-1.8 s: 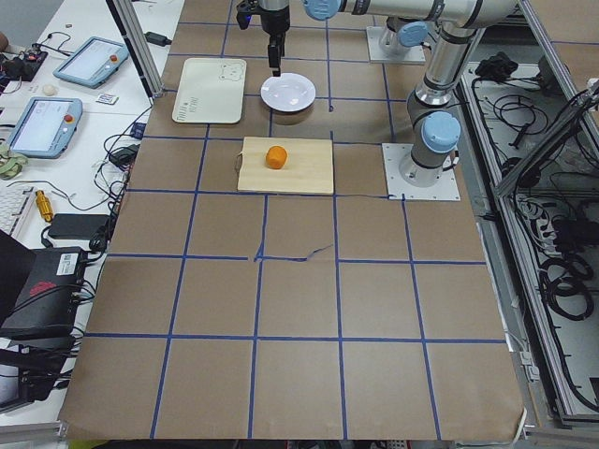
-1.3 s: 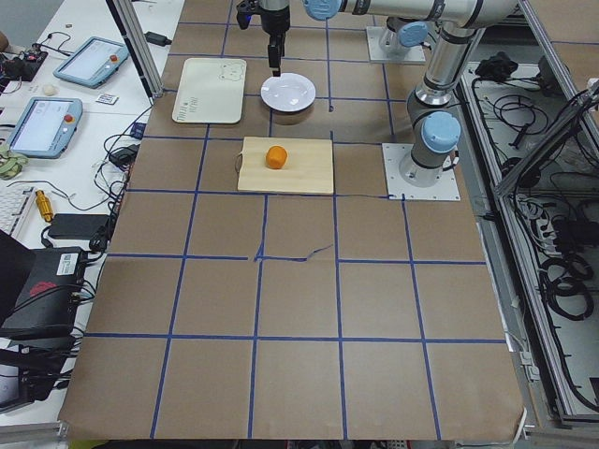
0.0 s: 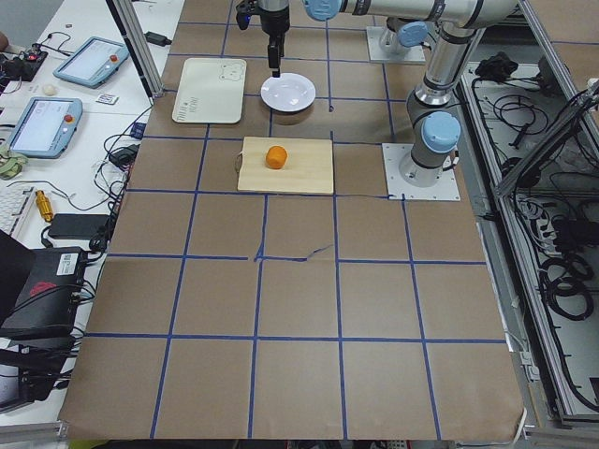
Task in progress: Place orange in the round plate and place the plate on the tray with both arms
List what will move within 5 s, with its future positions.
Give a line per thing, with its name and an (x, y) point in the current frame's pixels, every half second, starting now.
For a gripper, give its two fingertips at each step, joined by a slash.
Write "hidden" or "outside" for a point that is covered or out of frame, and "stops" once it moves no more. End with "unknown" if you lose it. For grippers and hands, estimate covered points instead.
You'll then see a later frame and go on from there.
robot's left gripper: (277, 78)/(281, 59) (277, 78)/(281, 59) (277, 78)/(281, 59) (277, 78)/(281, 60) (277, 78)/(280, 60) (277, 78)/(280, 60) (273, 95)/(273, 75) (267, 121)/(264, 101) (271, 145)/(267, 126) (275, 158)/(275, 138) (274, 164)/(280, 144)

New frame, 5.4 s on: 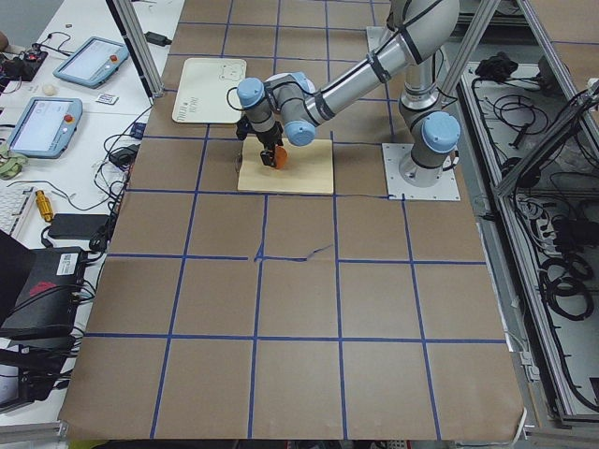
orange: (277, 157) (271, 136) (266, 116) (260, 95) (266, 91) (274, 88) (281, 86) (285, 87) (290, 87) stops
robot's left gripper: (275, 166)/(281, 147) (272, 164)/(277, 149) (254, 138)/(259, 123) (258, 106)/(260, 91) (270, 95)/(271, 81) (278, 95)/(279, 81) (281, 91)/(280, 75) (266, 83)/(264, 64) (254, 88)/(254, 67) (258, 96)/(256, 76) (266, 97)/(264, 77)
robot's right gripper: outside outside outside outside outside outside outside (264, 4)/outside (269, 42)/(273, 34) (282, 70)/(285, 63) (288, 81)/(291, 74)

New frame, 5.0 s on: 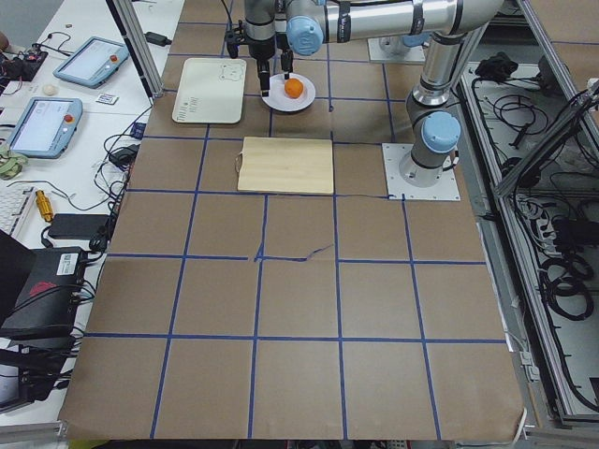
orange: (293, 88) (294, 90) (295, 91) (295, 92) (290, 91) (279, 89) (265, 86) (242, 82) (223, 81) (214, 88) (212, 88)
white round plate: (288, 93) (288, 93) (288, 93) (288, 94) (285, 93) (279, 87) (270, 79) (248, 72) (228, 71) (219, 79) (215, 82)
robot's right gripper: (287, 80)/(291, 73) (289, 83)/(292, 76) (291, 86)/(294, 81) (292, 86)/(294, 83) (291, 84)/(293, 82) (287, 79)/(287, 79) (276, 67)/(276, 66) (252, 50)/(253, 50) (229, 61)/(230, 61) (221, 68)/(222, 68) (219, 67)/(221, 67)

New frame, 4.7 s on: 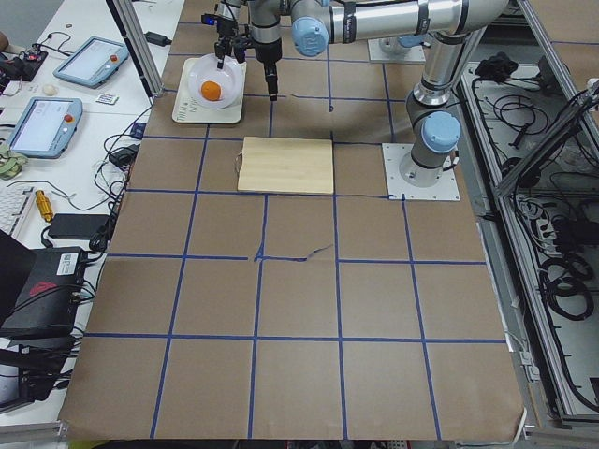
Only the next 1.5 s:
robot's right gripper: (220, 69)/(221, 69) (217, 64)/(222, 63) (217, 47)/(224, 41) (241, 3)/outside

